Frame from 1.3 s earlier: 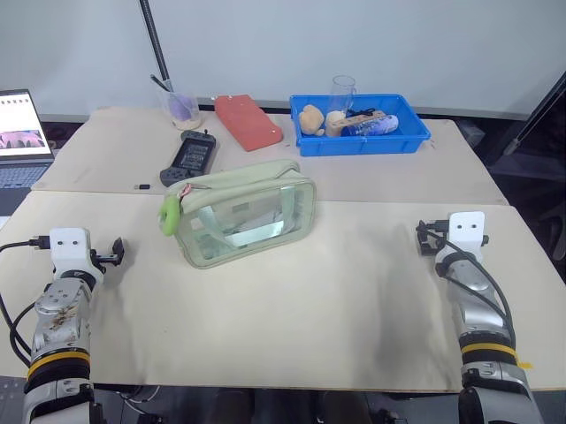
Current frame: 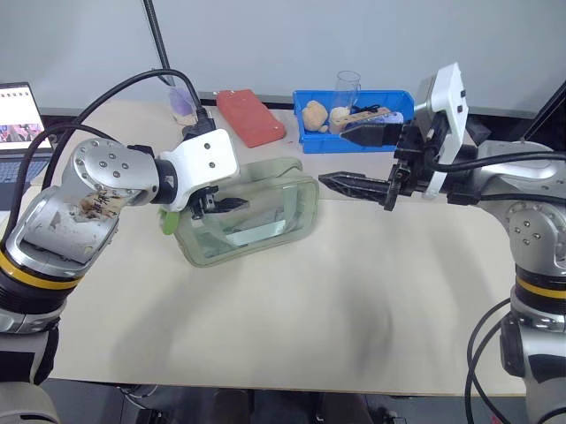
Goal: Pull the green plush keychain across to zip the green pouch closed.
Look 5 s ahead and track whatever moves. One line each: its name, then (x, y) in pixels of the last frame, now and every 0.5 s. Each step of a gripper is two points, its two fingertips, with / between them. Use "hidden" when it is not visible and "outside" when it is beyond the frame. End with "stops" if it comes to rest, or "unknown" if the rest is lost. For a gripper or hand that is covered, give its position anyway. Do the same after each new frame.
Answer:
green zip pouch with clear window: (242, 212) (249, 221) (256, 231) (255, 233) (254, 236) (253, 237) (250, 237) (248, 238) stops
green plush ring keychain: (170, 215) (170, 208) (171, 199) (169, 211) (167, 220) (165, 223) (162, 223) (162, 217) (161, 220) (168, 186) (205, 191)
left gripper: (249, 203)/(228, 180) (248, 196)/(240, 187) (251, 197)/(251, 192) (247, 207)/(247, 202) (249, 219)/(250, 184) (260, 232)/(261, 175) (211, 218)/(198, 171) (164, 231)/(141, 201) (175, 242)/(153, 209) (166, 199)/(164, 193) (202, 219)/(194, 187)
right gripper: (318, 178)/(340, 134) (324, 177)/(346, 134) (332, 185)/(352, 142) (330, 184)/(350, 141) (332, 197)/(347, 152) (327, 226)/(334, 194) (319, 239)/(323, 225) (315, 238)/(319, 231) (314, 238)/(318, 231) (314, 236)/(318, 230) (312, 234)/(316, 228)

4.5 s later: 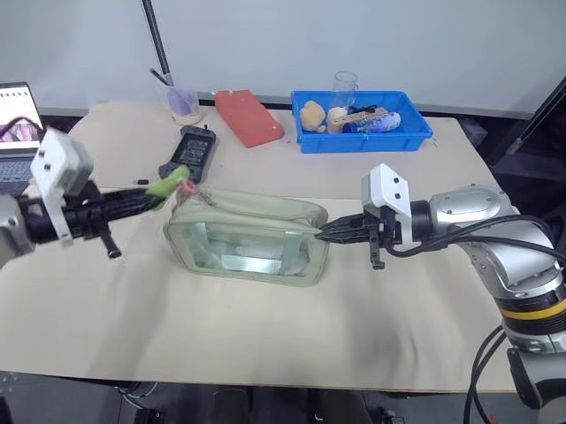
green plush ring keychain: (168, 186) (205, 191) (219, 193) (219, 193) (220, 193) (221, 194) (225, 192) (286, 153) (309, 193) (332, 233) (341, 249)
left gripper: (166, 199)/(164, 193) (202, 219)/(194, 187) (198, 237)/(186, 199) (184, 235)/(172, 217) (184, 231)/(173, 223) (185, 231)/(175, 223) (186, 231)/(175, 223) (188, 229)/(178, 221) (181, 238)/(167, 217) (174, 246)/(157, 213) (151, 255)/(132, 223)
right gripper: (314, 236)/(318, 230) (312, 234)/(316, 228) (311, 234)/(316, 227) (313, 239)/(317, 223) (275, 214)/(286, 192) (223, 183)/(243, 161) (232, 187)/(241, 180) (295, 151)/(300, 147) (331, 193)/(341, 183) (366, 236)/(382, 220) (398, 264)/(415, 238)

